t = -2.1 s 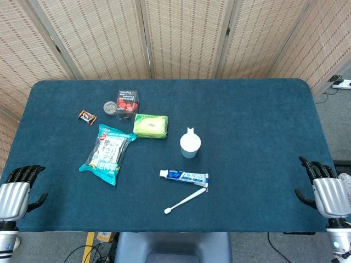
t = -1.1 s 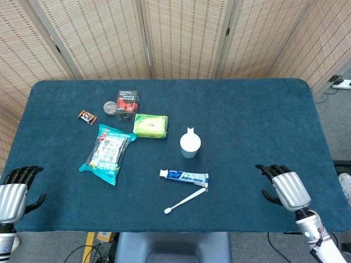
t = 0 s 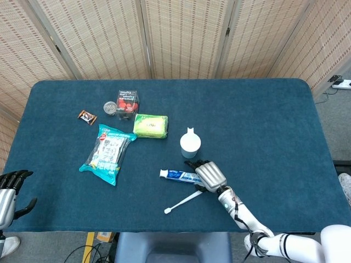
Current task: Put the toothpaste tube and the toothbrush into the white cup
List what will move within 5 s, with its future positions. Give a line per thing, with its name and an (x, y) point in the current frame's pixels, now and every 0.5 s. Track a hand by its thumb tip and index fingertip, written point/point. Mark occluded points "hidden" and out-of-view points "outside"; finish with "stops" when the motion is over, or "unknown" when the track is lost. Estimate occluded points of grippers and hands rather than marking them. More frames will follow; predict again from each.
blue and white toothpaste tube: (185, 176) (185, 176) (188, 174) (217, 162) (244, 156) (248, 160) (248, 164) (248, 165) (248, 165) (248, 165) (241, 166)
right robot hand: (196, 185)/(185, 162) (193, 184)/(184, 166) (197, 181)/(191, 166) (227, 169)/(221, 155) (252, 162)/(245, 148) (251, 163)/(239, 145) (241, 165)/(223, 141) (241, 168)/(228, 146) (239, 170)/(230, 150) (236, 170)/(228, 152) (230, 171)/(224, 154)

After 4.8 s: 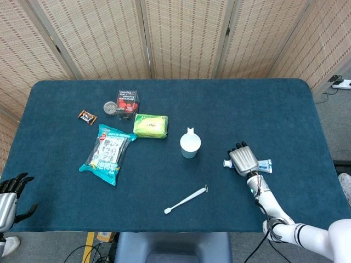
blue and white toothpaste tube: (248, 165) (231, 167) (213, 167) (214, 168) (226, 169) (240, 168) (249, 167) (249, 167) (249, 167) (249, 167) (245, 166)
left robot hand: (37, 204)/(34, 178) (36, 204)/(32, 178) (36, 204)/(33, 177) (38, 204)/(35, 177) (40, 203)/(38, 178) (42, 203)/(41, 177) (44, 203)/(42, 177) (43, 204)/(41, 178) (41, 205)/(38, 179) (40, 206)/(38, 179) (38, 206)/(35, 180)
right robot hand: (235, 170)/(228, 153) (223, 172)/(218, 157) (210, 171)/(208, 157) (214, 171)/(214, 157) (229, 172)/(231, 159) (250, 171)/(248, 151) (263, 174)/(255, 150) (257, 177)/(247, 157) (252, 175)/(242, 157) (247, 174)/(239, 159) (239, 173)/(232, 159)

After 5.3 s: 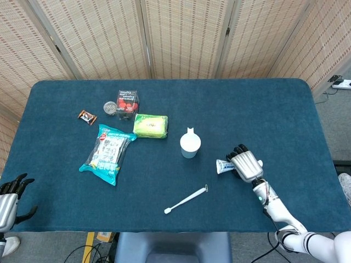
blue and white toothpaste tube: (239, 165) (227, 152) (209, 137) (193, 129) (190, 131) (189, 137) stops
right robot hand: (233, 170)/(227, 158) (225, 159)/(224, 145) (210, 144)/(213, 128) (194, 134)/(198, 119) (191, 136)/(194, 122) (191, 142)/(193, 127) (192, 144)/(194, 125) (199, 145)/(197, 123) (207, 154)/(203, 137) (203, 187)/(197, 178) (194, 204)/(182, 192)

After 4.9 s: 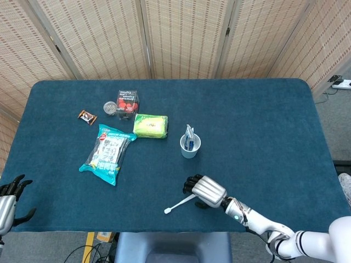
white toothbrush: (186, 200) (186, 200) (186, 200) (186, 199) (187, 196) (196, 180) (205, 159) (204, 144) (207, 133) (203, 131) (200, 133)
right robot hand: (196, 203)/(184, 191) (188, 205)/(175, 195) (184, 204)/(174, 195) (183, 203)/(174, 196) (184, 200)/(177, 193) (192, 184)/(188, 177) (202, 163)/(200, 155) (203, 147)/(202, 139) (206, 136)/(206, 127) (204, 131)/(202, 123) (202, 132)/(199, 124)

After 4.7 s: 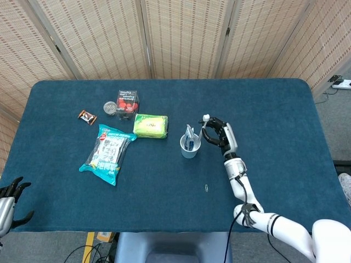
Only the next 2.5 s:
white toothbrush: (201, 131) (200, 135) (199, 139) stops
left robot hand: (33, 211)/(31, 184) (33, 212)/(30, 185) (34, 210)/(31, 183) (37, 206)/(35, 179) (45, 199)/(43, 172) (50, 195)/(48, 168)
right robot hand: (203, 130)/(200, 122) (201, 133)/(199, 125) (202, 138)/(201, 124) (216, 143)/(214, 126) (257, 156)/(251, 140) (285, 172)/(280, 155)

